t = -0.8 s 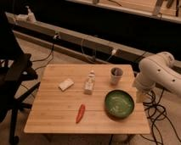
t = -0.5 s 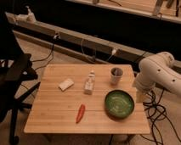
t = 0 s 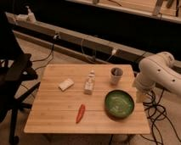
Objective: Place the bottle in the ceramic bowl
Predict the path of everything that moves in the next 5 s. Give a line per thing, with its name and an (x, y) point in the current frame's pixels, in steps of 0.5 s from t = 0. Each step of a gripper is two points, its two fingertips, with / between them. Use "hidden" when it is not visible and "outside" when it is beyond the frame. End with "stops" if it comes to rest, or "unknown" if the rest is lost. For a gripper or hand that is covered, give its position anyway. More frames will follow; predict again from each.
robot's right gripper: (139, 103)/(135, 87) (139, 103)/(135, 87) (139, 103)/(135, 87) (138, 100)/(135, 90) (137, 99)/(133, 89) (134, 102)/(123, 84) (119, 97)/(102, 86) (105, 95)/(96, 89) (105, 94)/(93, 86) (106, 88)/(90, 77) (102, 86)/(88, 76)

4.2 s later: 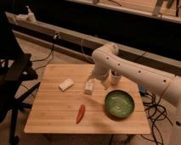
small clear plastic bottle: (90, 84) (90, 83) (90, 83) (91, 82) (91, 82) (91, 81) (92, 81) (92, 80) (93, 80) stops
robot's right gripper: (106, 91)/(90, 81) (105, 87)/(90, 77) (100, 86)/(88, 78) (97, 86)/(88, 81) (100, 87)/(85, 78) (99, 87)/(85, 78) (95, 89)/(86, 84) (94, 88)/(87, 84) (94, 86)/(87, 82) (96, 86)/(89, 82) (97, 83)/(90, 79)

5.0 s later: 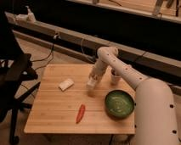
small clear plastic bottle: (93, 79) (95, 81) (97, 82) (100, 84) (102, 85) (104, 87) (106, 88) (108, 90) (110, 91) (112, 93) (115, 95)
robot's right gripper: (97, 83)/(90, 79) (94, 82)/(92, 81) (92, 80)/(91, 80) (99, 86)/(93, 83) (101, 86)/(94, 83) (106, 87)/(99, 84) (110, 90)/(103, 87) (112, 92)/(106, 88) (114, 93)/(107, 90) (117, 95)/(104, 89) (122, 98)/(105, 88)

